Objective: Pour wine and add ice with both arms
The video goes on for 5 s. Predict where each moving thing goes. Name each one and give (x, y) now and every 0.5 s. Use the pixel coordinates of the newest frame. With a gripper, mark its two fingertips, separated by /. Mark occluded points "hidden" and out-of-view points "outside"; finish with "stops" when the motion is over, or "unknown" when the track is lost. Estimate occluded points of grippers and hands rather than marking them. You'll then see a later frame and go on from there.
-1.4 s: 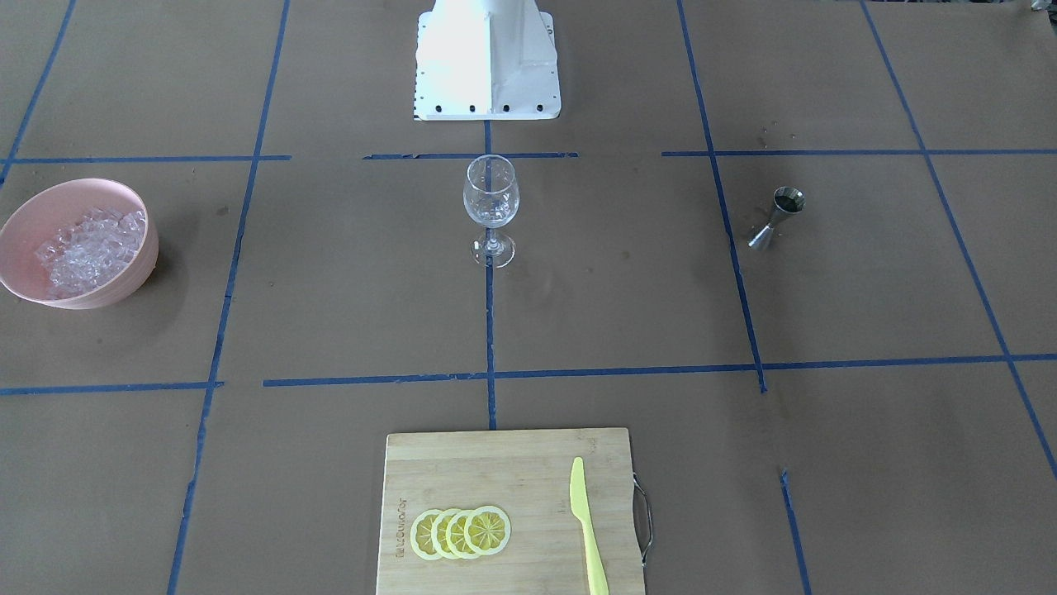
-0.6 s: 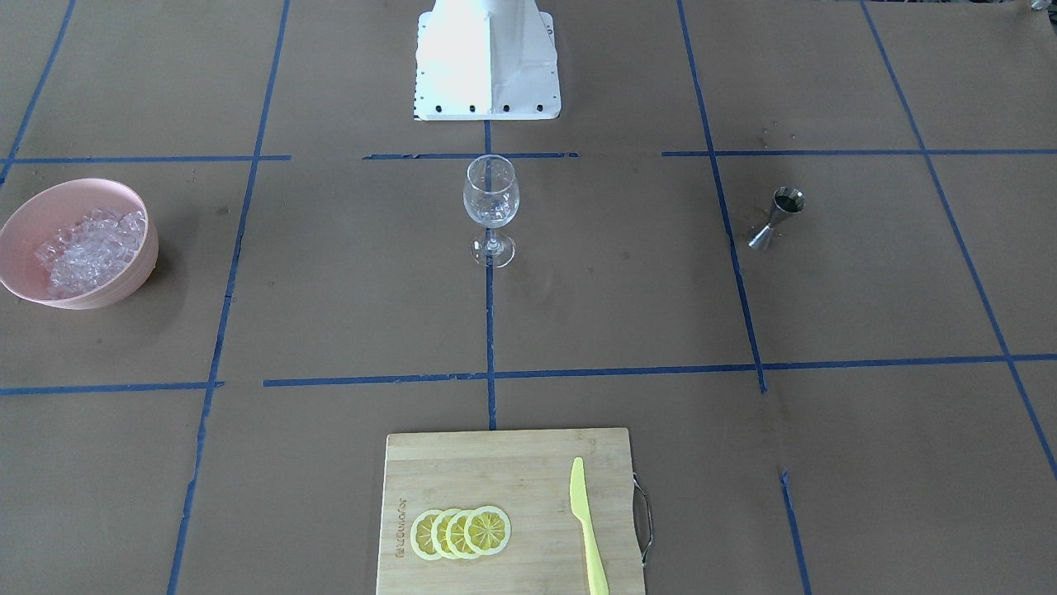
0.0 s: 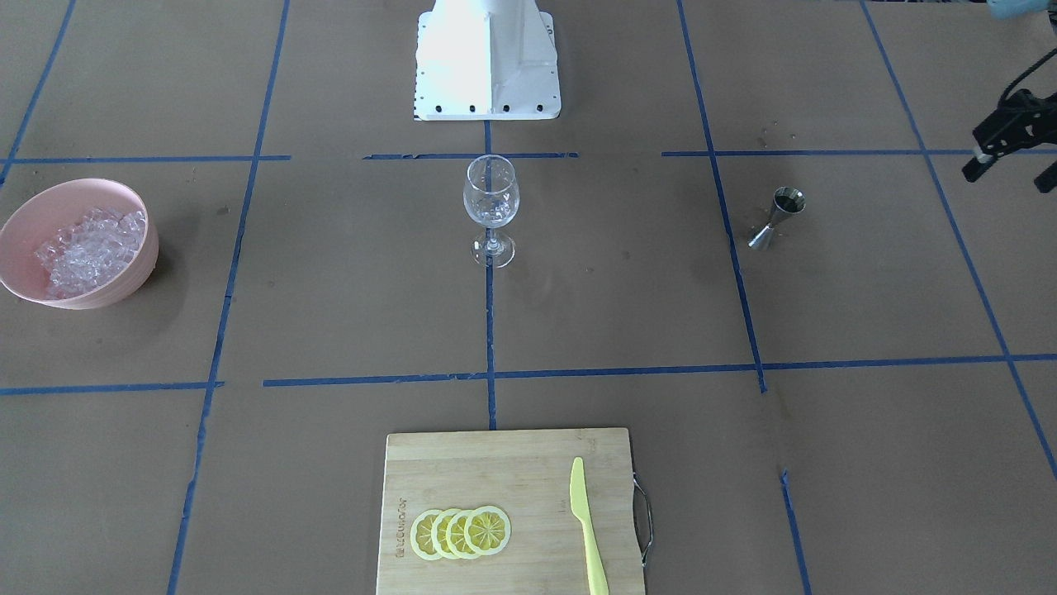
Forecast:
robot's left gripper: (1035, 188)/(968, 177) (917, 152)/(857, 143) (870, 151)/(816, 141) (820, 154)/(769, 153) (794, 154)/(747, 158) (804, 172)/(753, 178) (802, 195)/(750, 202) (795, 209)/(744, 216) (797, 219)/(747, 227) (796, 225)/(751, 232) (794, 232)/(764, 238)

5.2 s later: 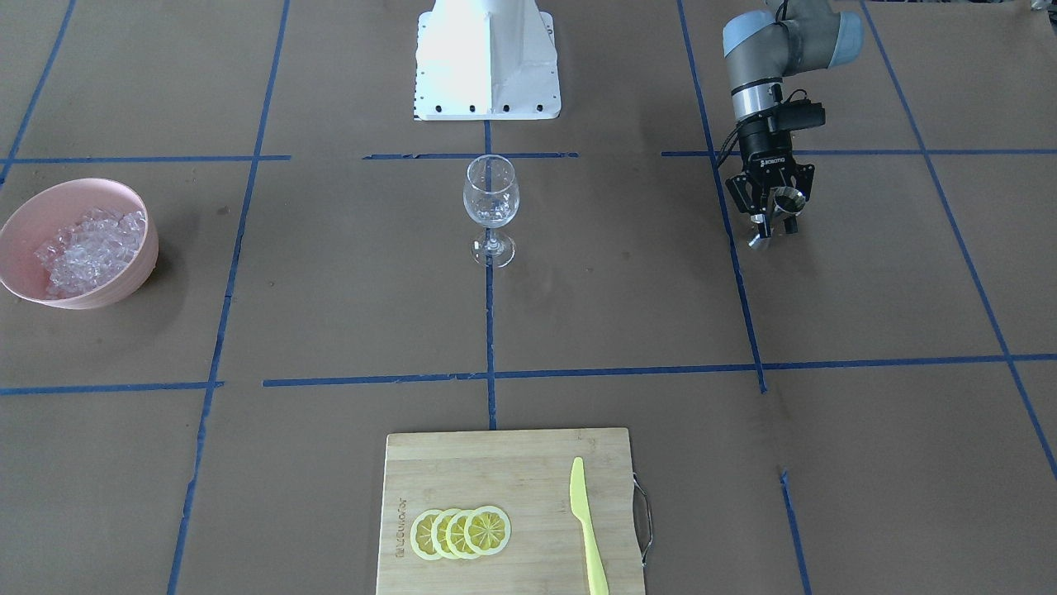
steel jigger: (776, 218) (780, 213) (784, 208) (774, 201) (765, 195) (755, 189) (697, 178) (647, 169) (602, 161) (561, 154) (549, 155)
robot's left gripper: (792, 234)/(767, 238) (788, 236)/(773, 238) (791, 234)/(777, 236) (816, 236)/(802, 239) (798, 240)/(782, 242) (761, 227)/(744, 227) (712, 217)/(694, 216) (639, 219)/(620, 217) (600, 212)/(581, 209) (566, 194)/(549, 191) (555, 192)/(540, 191)
robot's right gripper: outside outside outside outside outside outside outside outside outside outside (7, 200)/outside

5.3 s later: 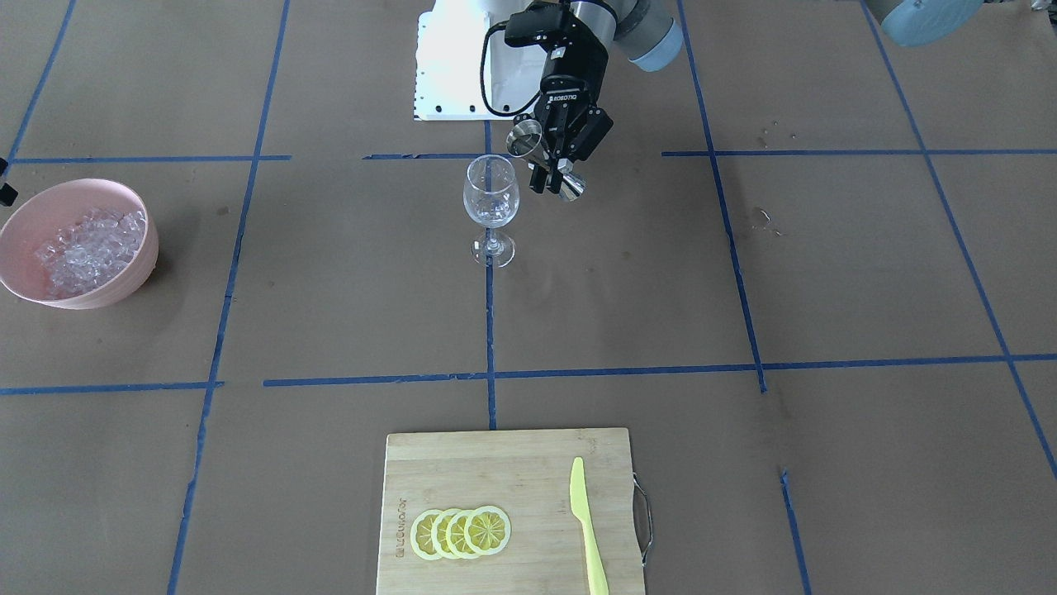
steel jigger: (542, 155) (540, 160) (542, 163) (544, 164) (545, 162) (547, 162) (549, 158) (551, 154) (564, 151) (591, 148) (617, 145)
robot's left gripper: (551, 193)/(538, 193) (545, 193)/(533, 194) (548, 195)/(539, 198) (552, 194)/(545, 198) (550, 191)/(543, 195) (551, 191)/(546, 196) (556, 190)/(553, 195) (557, 183)/(555, 189) (556, 177)/(555, 184) (560, 175)/(558, 182) (605, 168)/(601, 175)
robot's right gripper: (14, 200)/outside (18, 197)/outside (19, 196)/outside (20, 196)/outside (20, 196)/outside (21, 196)/outside (22, 196)/outside (22, 196)/outside (23, 198)/outside (23, 201)/outside (50, 212)/outside

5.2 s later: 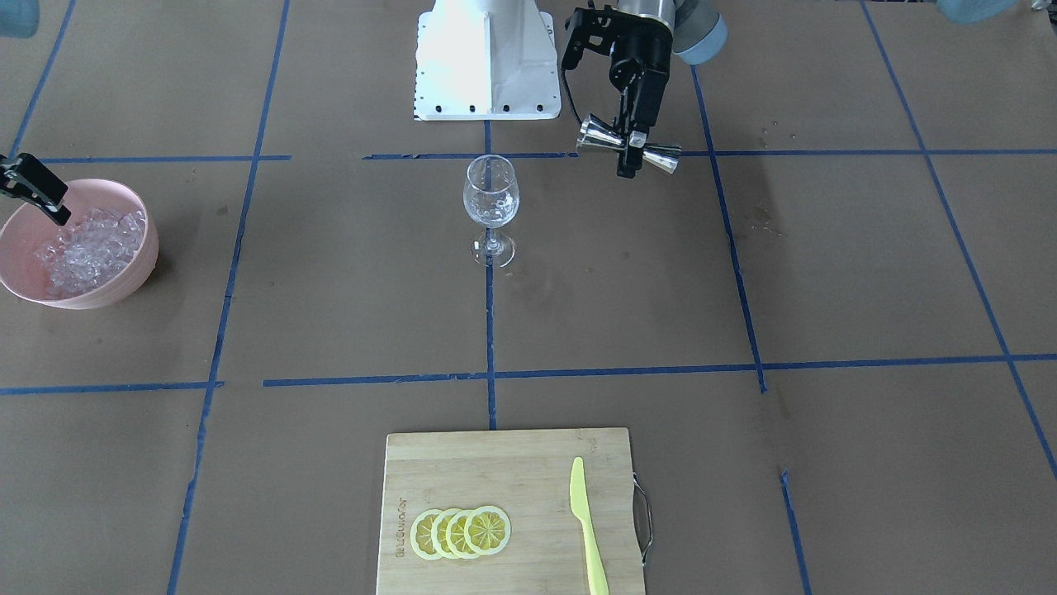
steel jigger: (626, 144) (668, 144) (711, 145) (753, 145) (763, 146) (769, 147) (770, 153) (771, 159) (775, 166) (780, 175) (785, 184)
clear ice cube: (79, 258) (79, 258) (79, 258) (79, 258) (79, 258) (79, 258) (72, 250) (65, 242) (58, 229) (52, 215) (54, 206)
robot's left gripper: (631, 170)/(626, 177) (700, 173)/(693, 181) (749, 170)/(739, 178) (774, 168)/(763, 177) (779, 168)/(768, 177) (781, 168)/(769, 177) (780, 170)/(769, 178) (781, 180)/(770, 187) (788, 197)/(774, 203) (797, 210)/(781, 213) (797, 218)/(781, 218)
robot's right gripper: (65, 219)/(0, 213) (84, 229)/(21, 226) (96, 241)/(35, 240) (107, 247)/(48, 247) (110, 259)/(61, 258) (100, 261)/(69, 260) (89, 258)/(73, 258) (79, 245)/(62, 245) (61, 227)/(43, 227) (59, 214)/(40, 215) (66, 206)/(48, 208)

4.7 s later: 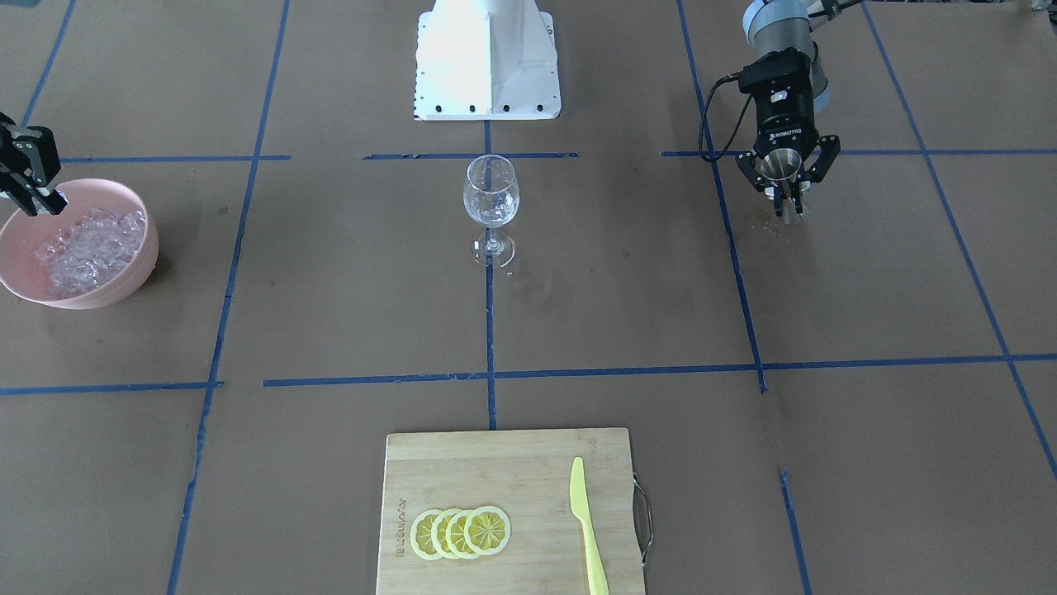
steel jigger: (783, 178) (788, 189) (793, 200) (791, 207) (789, 212) (785, 216) (779, 217) (773, 218) (767, 223) stops
clear ice cube: (50, 208) (58, 204) (66, 200) (66, 200) (66, 200) (66, 200) (66, 201) (66, 201) (94, 191) (135, 182) (179, 178)
robot's left gripper: (798, 213)/(781, 215) (798, 224)/(783, 224) (793, 232)/(778, 231) (792, 240)/(778, 240) (795, 245)/(781, 245) (787, 245)/(774, 244) (775, 245)/(762, 244) (772, 246)/(759, 245) (775, 245)/(755, 245) (775, 246)/(747, 244) (782, 240)/(726, 236)
robot's right gripper: (61, 209)/(43, 210) (69, 204)/(51, 206) (73, 202)/(55, 204) (73, 201)/(55, 203) (73, 201)/(55, 203) (73, 202)/(55, 204) (73, 203)/(55, 205) (73, 203)/(55, 205) (94, 195)/(77, 199) (149, 183)/(133, 187) (192, 180)/(176, 184)

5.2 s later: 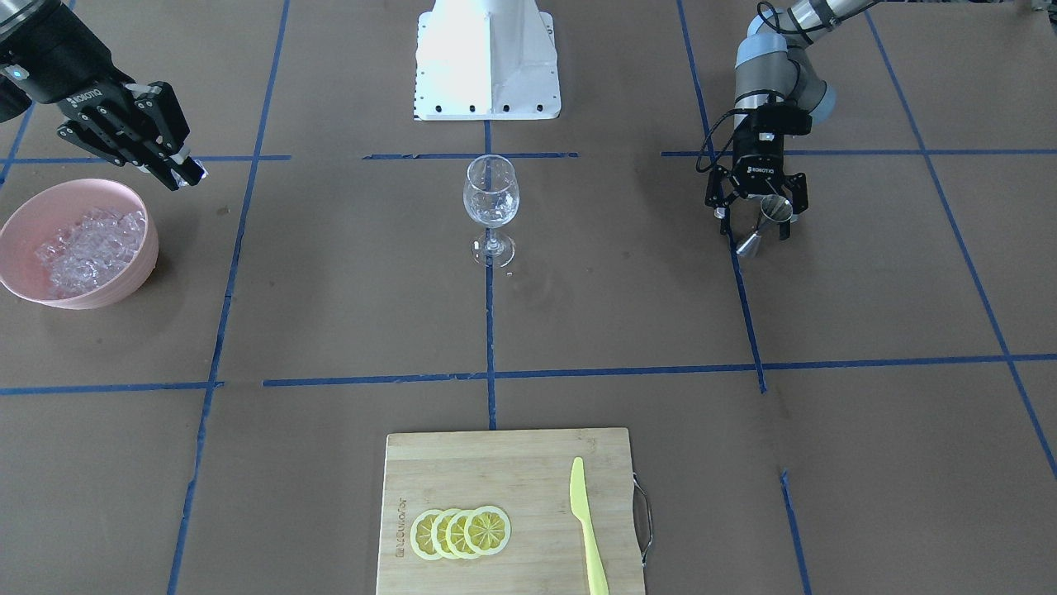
clear ice cube: (193, 177) (226, 170) (260, 164) (307, 162) (355, 161) (425, 167) (481, 175) (489, 174) (491, 192) (491, 208) (491, 208)
robot's left gripper: (783, 239)/(727, 234) (805, 227)/(748, 221) (801, 219)/(746, 209) (809, 193)/(755, 177) (805, 158)/(757, 136) (787, 125)/(739, 101) (777, 101)/(728, 76) (784, 99)/(734, 73) (785, 98)/(735, 72) (788, 89)/(736, 63) (830, 105)/(771, 78)
robot's right gripper: (195, 180)/(180, 185) (220, 176)/(204, 181) (274, 163)/(259, 168) (314, 162)/(299, 168) (369, 158)/(353, 165) (453, 167)/(436, 173) (502, 173)/(486, 179) (501, 172)/(485, 177) (497, 172)/(479, 177) (510, 147)/(451, 163) (469, 165)/(406, 176)

